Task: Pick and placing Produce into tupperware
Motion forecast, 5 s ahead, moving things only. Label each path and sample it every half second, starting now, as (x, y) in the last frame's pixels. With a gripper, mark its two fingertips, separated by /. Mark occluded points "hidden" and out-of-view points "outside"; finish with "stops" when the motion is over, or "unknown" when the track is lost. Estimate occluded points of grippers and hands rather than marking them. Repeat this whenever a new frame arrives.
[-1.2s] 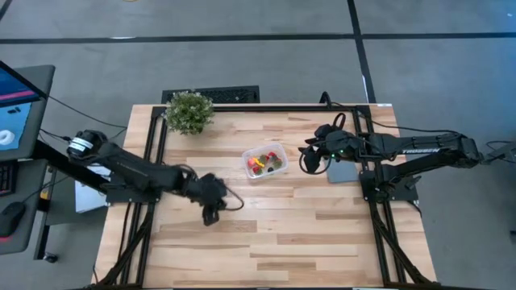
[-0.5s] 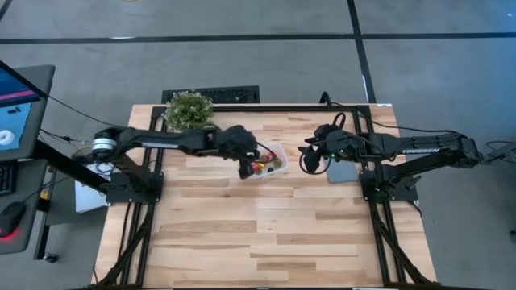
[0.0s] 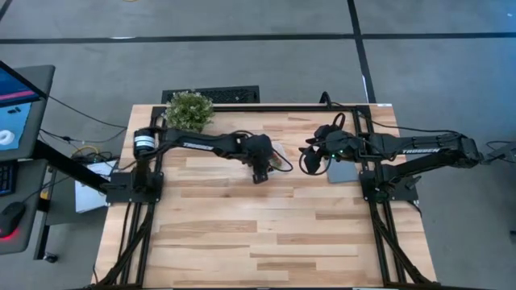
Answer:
robot's left gripper: (267, 161)/(268, 166) (267, 159)/(268, 166) (268, 136)/(271, 146) (217, 103)/(222, 115) (186, 123)/(190, 133) (183, 130)/(188, 139) (191, 136)/(195, 144) stops
robot's right gripper: (299, 149)/(306, 141) (300, 149)/(307, 141) (305, 143)/(311, 134) (335, 132)/(340, 122) (334, 134)/(339, 125) (334, 141)/(338, 133) (327, 146)/(331, 138) stops

